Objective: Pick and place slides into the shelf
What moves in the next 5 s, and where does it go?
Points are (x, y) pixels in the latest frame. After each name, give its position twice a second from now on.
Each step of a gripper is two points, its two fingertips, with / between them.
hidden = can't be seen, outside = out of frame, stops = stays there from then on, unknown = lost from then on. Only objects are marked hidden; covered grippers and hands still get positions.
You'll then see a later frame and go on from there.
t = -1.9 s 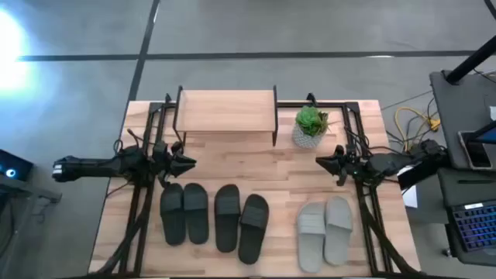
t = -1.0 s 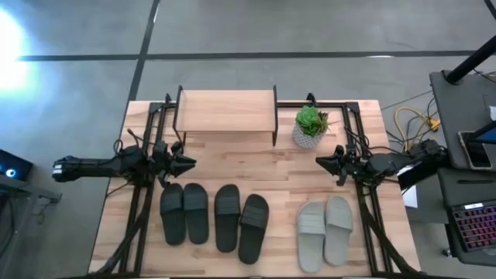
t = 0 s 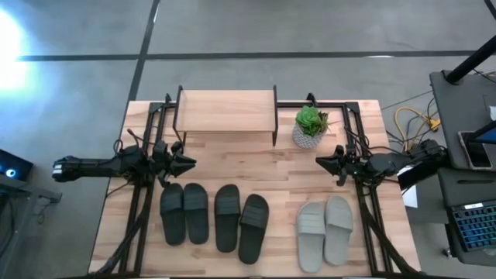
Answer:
robot's left gripper: (197, 162)/(196, 165) (197, 162)/(196, 165) (197, 162)/(196, 165) (178, 133)/(177, 135) (152, 119)/(150, 122) (191, 139)/(191, 143) (197, 147)/(197, 150) (197, 170)/(196, 174) (194, 186)/(194, 190) (183, 204)/(183, 208) (165, 216)/(166, 219)
robot's right gripper: (315, 160)/(315, 159) (316, 160)/(316, 159) (324, 153)/(323, 152) (310, 143)/(310, 143) (286, 141)/(286, 140) (268, 135)/(268, 133) (266, 142)/(267, 141) (263, 153)/(264, 152) (269, 169)/(272, 165) (263, 180)/(267, 174) (262, 173)/(267, 167)

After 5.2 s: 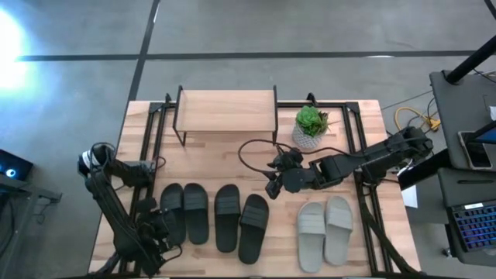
dark grey slide sandal: (173, 215) (173, 215) (173, 214) (173, 213) (173, 210) (174, 207) (173, 199) (175, 189) (188, 174) (194, 166) (198, 163)
robot's left gripper: (164, 216)/(167, 222) (163, 209)/(168, 219) (164, 206)/(168, 215) (163, 196)/(168, 204) (168, 194)/(173, 202) (173, 192)/(174, 194) (167, 184)/(167, 184) (175, 169)/(175, 169) (188, 157)/(188, 157) (192, 149)/(192, 149) (196, 145)/(196, 145)
robot's right gripper: (262, 171)/(267, 166) (262, 167)/(267, 161) (263, 167)/(268, 162) (265, 170)/(270, 165) (265, 171)/(270, 166) (265, 167)/(270, 162) (262, 158)/(268, 153) stops

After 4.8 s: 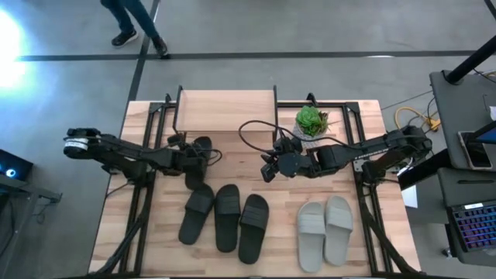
dark grey slide sandal: (198, 163) (198, 163) (200, 164) (200, 168) (200, 173) (200, 173) (200, 173) (200, 173) (200, 173) (199, 168) (197, 157)
robot's left gripper: (196, 146)/(196, 146) (194, 144)/(196, 148) (199, 147)/(204, 155) (199, 161)/(203, 170) (197, 156)/(201, 166) (199, 164)/(202, 173) (199, 182)/(199, 192) (201, 198)/(201, 198) (201, 203)/(201, 203) (203, 194)/(203, 194) (206, 176)/(206, 176)

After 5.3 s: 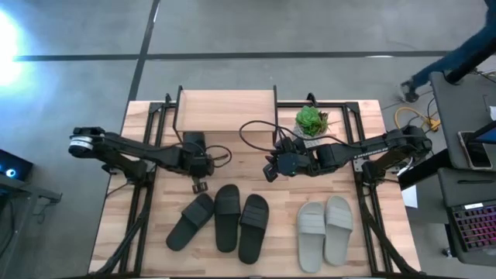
dark grey slide sandal: (195, 150) (195, 150) (195, 150) (195, 150) (193, 143) (193, 143) (193, 143) (194, 140) (195, 135) (196, 130) (196, 130)
robot's left gripper: (205, 170)/(205, 170) (196, 177)/(196, 177) (205, 179)/(205, 179) (201, 173)/(201, 173) (190, 162)/(190, 162) (198, 158)/(198, 158) (197, 164)/(197, 164) (199, 158)/(199, 158) (205, 152)/(205, 152) (217, 163)/(217, 163) (209, 185)/(209, 185)
robot's right gripper: (266, 157)/(270, 154) (267, 157)/(271, 154) (269, 158)/(272, 154) (270, 158)/(274, 154) (270, 158)/(274, 155) (271, 159)/(275, 156) (273, 159)/(277, 156) (273, 159)/(277, 156) (273, 159)/(277, 156) (273, 159)/(277, 156) (272, 168)/(276, 165)

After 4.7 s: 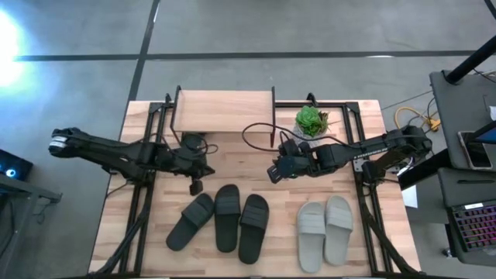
dark grey slide sandal: (191, 222) (191, 222) (191, 222) (191, 222) (193, 217) (195, 214) (195, 214) (200, 203) (209, 186) (216, 170) (217, 164)
robot's left gripper: (214, 170)/(214, 170) (205, 201)/(205, 201) (193, 230)/(193, 230) (185, 232)/(185, 232) (194, 220)/(194, 220) (197, 217)/(196, 220) (197, 208)/(196, 216) (205, 200)/(204, 207) (204, 175)/(204, 176) (215, 154)/(215, 155) (218, 152)/(218, 153)
robot's right gripper: (273, 161)/(277, 158) (271, 173)/(274, 170) (272, 179)/(272, 179) (268, 181)/(268, 181) (271, 181)/(271, 181) (272, 181)/(273, 180) (275, 180)/(280, 177) stops

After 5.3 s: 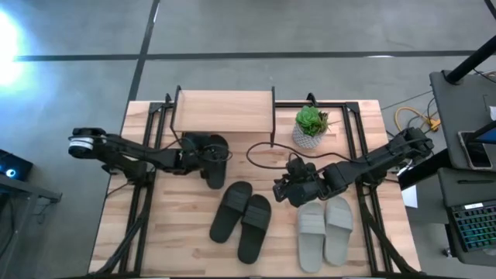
dark grey slide sandal: (216, 162) (221, 161) (221, 161) (221, 161) (220, 150) (219, 136) (219, 130) stops
robot's left gripper: (217, 145)/(218, 152) (208, 155)/(210, 165) (216, 186)/(216, 190) (222, 195)/(222, 195) (228, 180)/(228, 180) (223, 153)/(223, 153) (216, 172)/(216, 172) (202, 175)/(202, 175) (211, 149)/(211, 149) (206, 106)/(206, 106) (190, 100)/(190, 100)
robot's right gripper: (274, 180)/(282, 176) (274, 177)/(282, 173) (273, 174)/(282, 170) (273, 174)/(282, 170) (273, 174)/(282, 170) (273, 174)/(281, 171) (273, 178)/(279, 175) (267, 167)/(268, 166) (254, 113)/(254, 113) (247, 86)/(247, 86) (256, 73)/(256, 73)

